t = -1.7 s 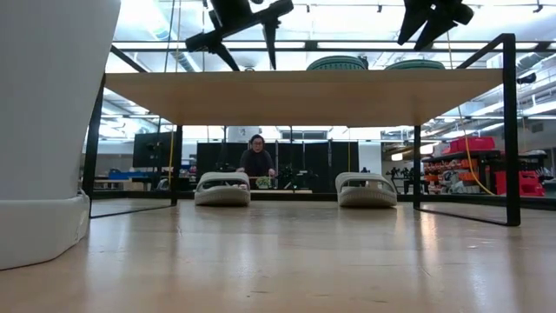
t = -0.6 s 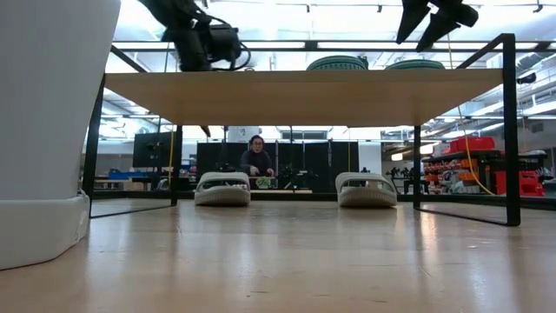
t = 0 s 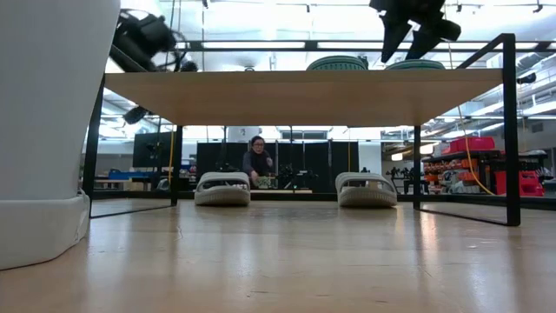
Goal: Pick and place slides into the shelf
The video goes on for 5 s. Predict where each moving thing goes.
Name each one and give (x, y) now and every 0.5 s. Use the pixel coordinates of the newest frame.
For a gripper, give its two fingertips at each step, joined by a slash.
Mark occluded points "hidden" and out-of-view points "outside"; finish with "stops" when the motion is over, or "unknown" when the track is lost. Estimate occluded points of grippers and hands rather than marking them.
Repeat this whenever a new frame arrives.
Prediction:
beige slide sandal: (222, 190) (222, 190) (222, 190) (222, 190) (222, 190) (222, 192) (227, 183) hidden hidden hidden (230, 48)
robot's left gripper: (190, 131)/(198, 124) (184, 161)/(197, 149) (188, 180)/(207, 162) (194, 182)/(213, 163) (196, 197)/(217, 179) (203, 195)/(209, 191) (210, 182)/(212, 180) (215, 157)/(217, 155) (216, 118)/(217, 116) (226, 88)/(227, 86) (212, 53)/(214, 51)

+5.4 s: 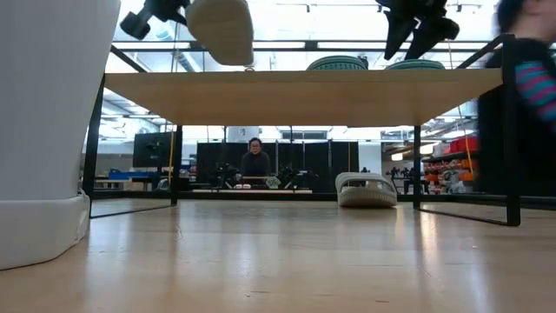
beige slide sandal: (222, 28) (205, 29) (196, 28) (182, 29) (175, 29) (166, 32) (170, 30) (182, 26) (174, 30) (170, 29) (167, 29)
robot's left gripper: (204, 35)/(205, 33) (186, 32)/(189, 30) (176, 32)/(179, 29) (165, 36)/(168, 34) (158, 38)/(161, 36) (155, 41)/(158, 39) (165, 51)/(168, 49) (165, 33)/(168, 31) (158, 47)/(160, 45) (152, 49)/(154, 47) (146, 41)/(149, 38)

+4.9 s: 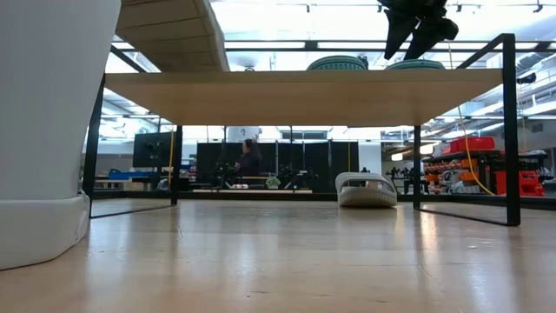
beige slide sandal: (168, 29) (164, 31) (160, 32) (156, 34) (156, 36) stops
robot's left gripper: (148, 41)/(151, 38) (141, 46)/(144, 43) (137, 54)/(140, 52) (138, 56)/(142, 52) (136, 61)/(152, 46) (135, 63)/(159, 40) (139, 61)/(162, 39) (139, 64)/(170, 33) (146, 60)/(175, 29) (138, 65)/(171, 32) (132, 44)/(162, 15)

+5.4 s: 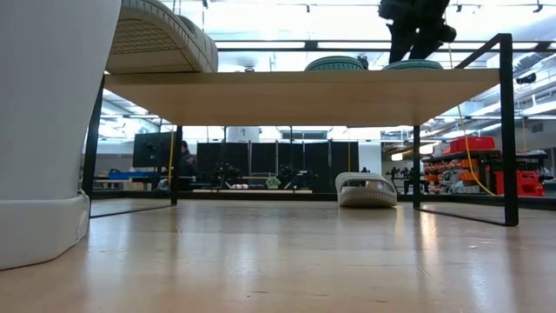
beige slide sandal: (366, 190) (366, 190) (366, 190) (366, 190) (366, 190) (366, 190) (366, 190) (365, 190) (362, 180) (352, 153) (330, 109)
robot's left gripper: (163, 25)/outside (185, 41)/(206, 19) (193, 53)/(211, 33) (200, 49)/(214, 27) (209, 34)/(221, 10) (211, 41)/(224, 20) (219, 45)/(232, 23) stops
robot's right gripper: (391, 69)/(406, 72) (376, 86)/(392, 95) (370, 128)/(389, 139) (360, 139)/(379, 152) (363, 154)/(380, 166) (361, 163)/(377, 175) (359, 174)/(376, 186) (352, 187)/(369, 200) (352, 185)/(354, 186) (354, 131)/(355, 132) (353, 96)/(354, 98)

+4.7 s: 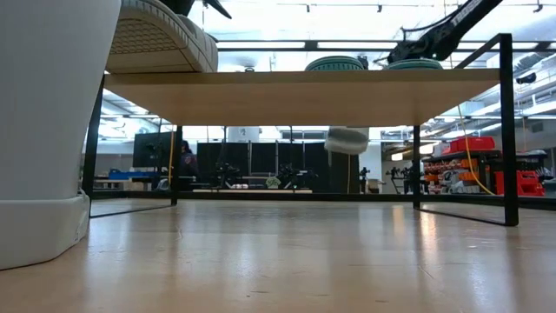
beige slide sandal: (347, 139) (318, 92) (288, 50) (266, 24) (259, 6) (259, 1) (257, 1) (260, 0) (263, 0) stops
robot's left gripper: (220, 44)/(232, 22) (222, 43)/(234, 21) (208, 60)/(221, 40) (187, 49)/(194, 26) (175, 54)/(179, 33) (174, 55)/(178, 33) (174, 56)/(179, 35) stops
robot's right gripper: (361, 116)/(362, 117) (338, 89)/(339, 90) (307, 65)/(308, 67) (295, 46)/(296, 47) (282, 15)/(283, 17) (280, 20)/(281, 22) (282, 18)/(284, 20) (291, 15)/(293, 16) (286, 16)/(288, 17) (288, 18)/(289, 20) (288, 12)/(290, 14)

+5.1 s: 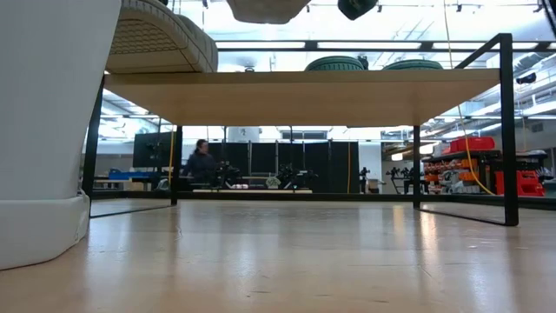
beige slide sandal: (265, 0) (269, 5) (267, 12) (257, 18) (252, 19) (247, 23) (243, 27) (243, 30) (246, 34) (254, 36) (261, 33)
robot's right gripper: (291, 12)/(292, 13) (313, 22)/(314, 24) (298, 41)/(299, 43) (288, 48)/(289, 49) (286, 52)/(288, 54) (283, 56)/(284, 58) (278, 64)/(281, 68) (280, 67)/(283, 71) (278, 66)/(285, 73) (285, 58)/(299, 71) (309, 31)/(321, 45)

